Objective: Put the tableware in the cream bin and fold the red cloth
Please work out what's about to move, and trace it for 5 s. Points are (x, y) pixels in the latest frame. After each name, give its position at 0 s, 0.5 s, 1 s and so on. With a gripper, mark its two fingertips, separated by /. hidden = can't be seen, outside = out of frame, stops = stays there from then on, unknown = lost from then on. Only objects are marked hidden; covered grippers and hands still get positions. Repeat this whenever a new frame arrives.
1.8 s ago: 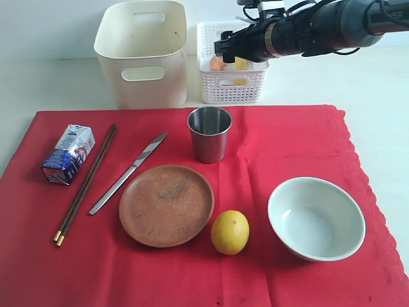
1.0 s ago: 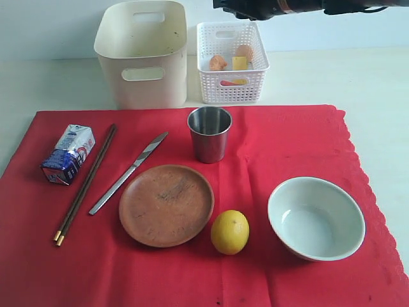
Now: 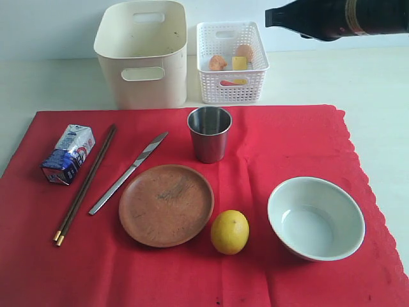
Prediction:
yellow lemon: (230, 232) (230, 232) (230, 232) (230, 232) (230, 232) (230, 232) (230, 232) hidden hidden (229, 206) hidden
robot's right gripper: (288, 18)/(289, 18) (324, 35)/(324, 35) (283, 84)/(283, 84) (208, 171)/(208, 171) (190, 140)/(190, 140) (290, 129)/(290, 129) (237, 201)/(242, 197) (208, 252)/(244, 213) (211, 257)/(240, 214) (214, 248)/(239, 211) (221, 137)/(253, 108)

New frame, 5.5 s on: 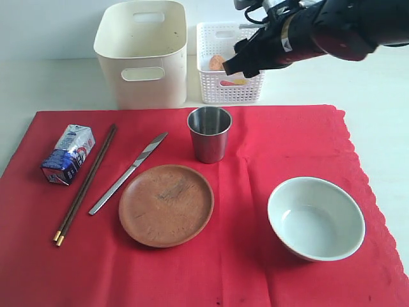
robot's right gripper: (234, 61)/(267, 47) (211, 44)/(240, 33) (215, 52)/(243, 41) (212, 53)/(245, 39) (220, 42)/(259, 28) outside (236, 12)/(241, 10) (136, 81)/(138, 80) (54, 130)/(103, 93) (35, 149)/(90, 115) (31, 157)/(84, 124)

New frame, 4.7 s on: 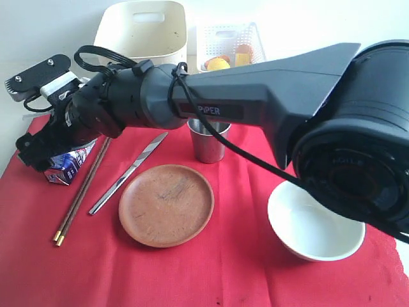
blue and white milk carton: (68, 155) (68, 155) (73, 153) hidden hidden hidden (121, 123) (142, 136) (148, 141) stops
brown gold-tipped chopstick: (84, 182) (84, 182) (84, 182) (84, 182) (84, 182) (88, 183) (96, 184) stops
brown gold-tipped chopstick: (88, 186) (88, 186) (88, 186) (88, 186) (88, 186) (90, 187) (98, 189) stops
robot's right gripper: (33, 154)/(87, 120) (34, 163)/(85, 128) (46, 173)/(85, 128) (51, 173)/(80, 130) (61, 165)/(79, 140) (84, 133)/(94, 118) (101, 116)/(103, 112) (122, 132)/(124, 130) (129, 155)/(135, 146) (122, 151)/(124, 99) (148, 156)/(144, 111)

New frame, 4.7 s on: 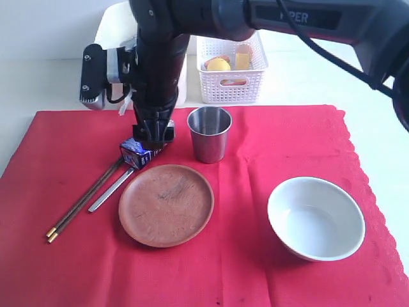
blue and white milk carton: (148, 141) (147, 141) (144, 135) (140, 116) (236, 15) (240, 37) (237, 52) (238, 58) stops
brown gold-tipped chopstick: (98, 185) (97, 185) (88, 180) stops
brown gold-tipped chopstick: (98, 189) (97, 188) (89, 184) stops
robot's right gripper: (147, 148)/(147, 101) (147, 160)/(142, 116) (143, 148)/(140, 125) (139, 130)/(137, 107) (224, 15)/outside (232, 38)/(249, 30) (232, 33)/(250, 29) (220, 26)/(260, 17) outside (270, 1)/(270, 1) outside

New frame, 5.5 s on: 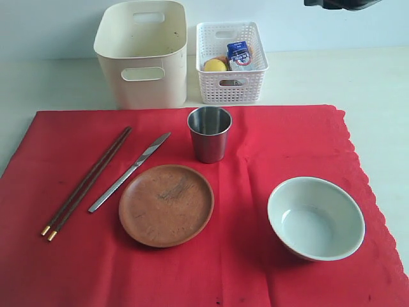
steel cup: (210, 134) (210, 134) (210, 134) (210, 134) (210, 134) (208, 135) (203, 117) (194, 71) (166, 25) (148, 35) (153, 55)
robot's right gripper: outside (325, 7)/(325, 7) (284, 64)/(284, 64) (192, 110)/(223, 94) (206, 117)/(236, 103) (217, 120)/(222, 117) (218, 111)/(220, 110) (213, 65)/(216, 64) outside (158, 16)/(161, 17) (146, 23)/(170, 25)

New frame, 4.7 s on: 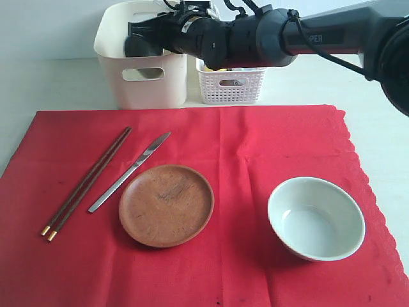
steel cup: (144, 54) (160, 55) stops
brown wooden plate: (166, 205) (166, 205) (166, 205) (166, 205) (166, 205) (166, 205) (166, 205) (166, 205) (166, 205) (166, 205) (158, 212)
robot's right gripper: (154, 26)/(164, 27) (146, 33)/(170, 34) (141, 11)/(166, 9) (178, 6)/(178, 5) (212, 62)/(212, 62) (224, 99)/(224, 99) (234, 138)/(234, 138) (204, 168)/(208, 165) (179, 176)/(205, 163) (190, 195)/(214, 185) (186, 192)/(195, 189)

